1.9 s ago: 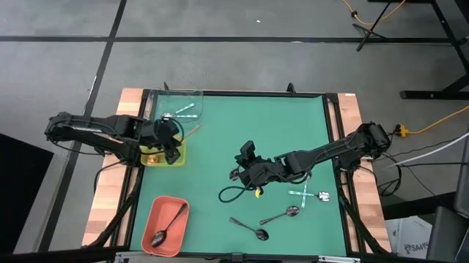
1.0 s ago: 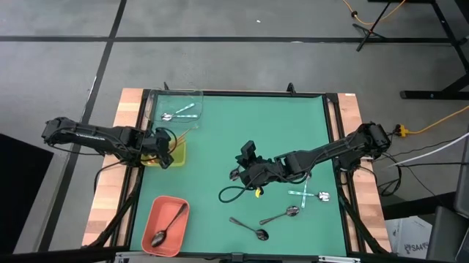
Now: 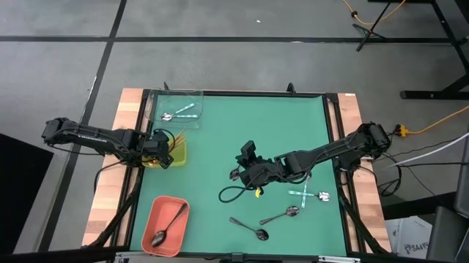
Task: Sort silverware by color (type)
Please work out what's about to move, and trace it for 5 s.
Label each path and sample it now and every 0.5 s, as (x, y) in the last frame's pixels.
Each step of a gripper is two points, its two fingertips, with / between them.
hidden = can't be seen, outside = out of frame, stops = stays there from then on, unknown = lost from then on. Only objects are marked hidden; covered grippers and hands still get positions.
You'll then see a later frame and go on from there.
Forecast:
robot's left gripper: (165, 152)/(166, 153) (165, 152)/(167, 154) (165, 152)/(166, 153) (165, 151)/(167, 153) (166, 152)/(168, 153) (173, 149)/(174, 150) (182, 148)/(183, 149) stops

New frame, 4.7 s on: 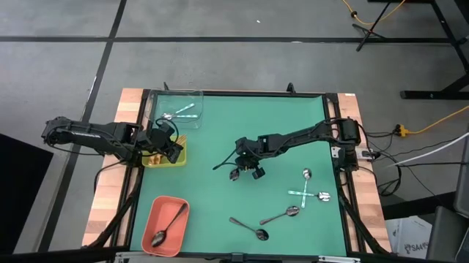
black spoon: (240, 164) (240, 163) (240, 163) (239, 162) (232, 160) (225, 158) (218, 160) (214, 166) (212, 169) stops
robot's left gripper: (182, 147)/(183, 148) (182, 147)/(183, 148) (182, 146)/(183, 147) (182, 146)/(183, 147) (182, 146)/(183, 147) (188, 145)/(189, 146) (198, 151)/(198, 152) (203, 163)/(204, 163) (209, 170)/(210, 171) stops
robot's right gripper: (242, 165)/(240, 162) (242, 166)/(241, 164) (242, 165)/(242, 165) (242, 165)/(242, 165) (236, 163)/(236, 163) (227, 161)/(227, 161) (216, 163)/(216, 163) (214, 165)/(214, 165) (212, 167)/(212, 167) stops

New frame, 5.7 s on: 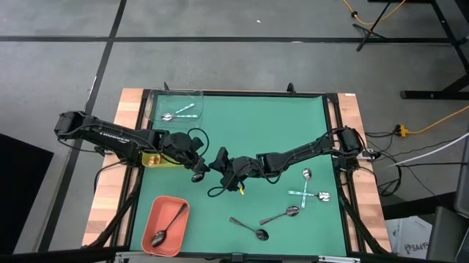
black spoon: (209, 167) (209, 166) (209, 164) (202, 162) (187, 183) (169, 208) (164, 216) (161, 220) (159, 222) stops
robot's left gripper: (210, 170)/(210, 171) (210, 170)/(210, 170) (211, 167)/(211, 167) (204, 165)/(204, 165) (190, 185)/(190, 185) (172, 211)/(172, 211) (170, 216)/(170, 216) (163, 221)/(164, 222) (157, 225)/(157, 225) stops
robot's right gripper: (210, 165)/(210, 165) (210, 166)/(209, 163) (219, 158)/(218, 155) (227, 154)/(226, 150) (241, 140)/(240, 136) stops

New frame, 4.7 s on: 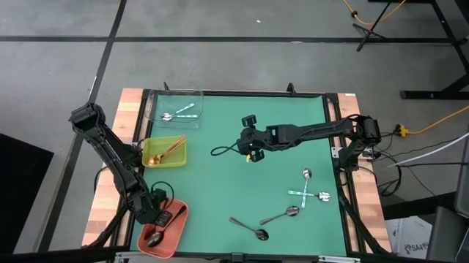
robot's left gripper: (157, 225)/(158, 225) (157, 224)/(158, 225) (156, 224)/(159, 225) (157, 230)/(160, 231) (169, 230)/(171, 231) (197, 202)/(197, 204) (210, 179)/(210, 182) (213, 166)/(213, 169) stops
robot's right gripper: (243, 138)/(242, 134) (243, 138)/(242, 134) (243, 138)/(242, 134) (243, 138)/(242, 134) (246, 140)/(245, 135) (258, 150)/(257, 145) (276, 158)/(276, 152) (293, 166)/(294, 161) (303, 177)/(304, 172) (300, 194)/(301, 189) (301, 196)/(302, 191)

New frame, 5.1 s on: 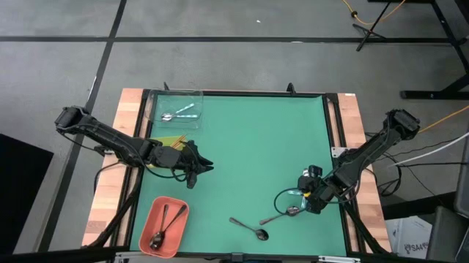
silver spoon with teal handle: (311, 195) (311, 195) (311, 195) (311, 194) (311, 194) (296, 185) (273, 170) (250, 154) (240, 148) (236, 149) (235, 151)
robot's left gripper: (213, 164)/(214, 168) (213, 164)/(214, 168) (213, 164)/(214, 168) (213, 164)/(214, 168) (213, 164)/(214, 168) (213, 163)/(214, 167) (214, 158)/(215, 162) (214, 157)/(215, 160) (219, 143)/(220, 146) (229, 142)/(230, 145) (232, 144)/(233, 146)
robot's right gripper: (302, 195)/(302, 190) (301, 196)/(301, 191) (300, 196)/(301, 191) (299, 196)/(300, 191) (300, 195)/(300, 191) (297, 197)/(297, 196) (269, 180)/(269, 180) (243, 161)/(243, 160) (234, 157)/(234, 158) (232, 157)/(232, 157) (230, 161)/(230, 161)

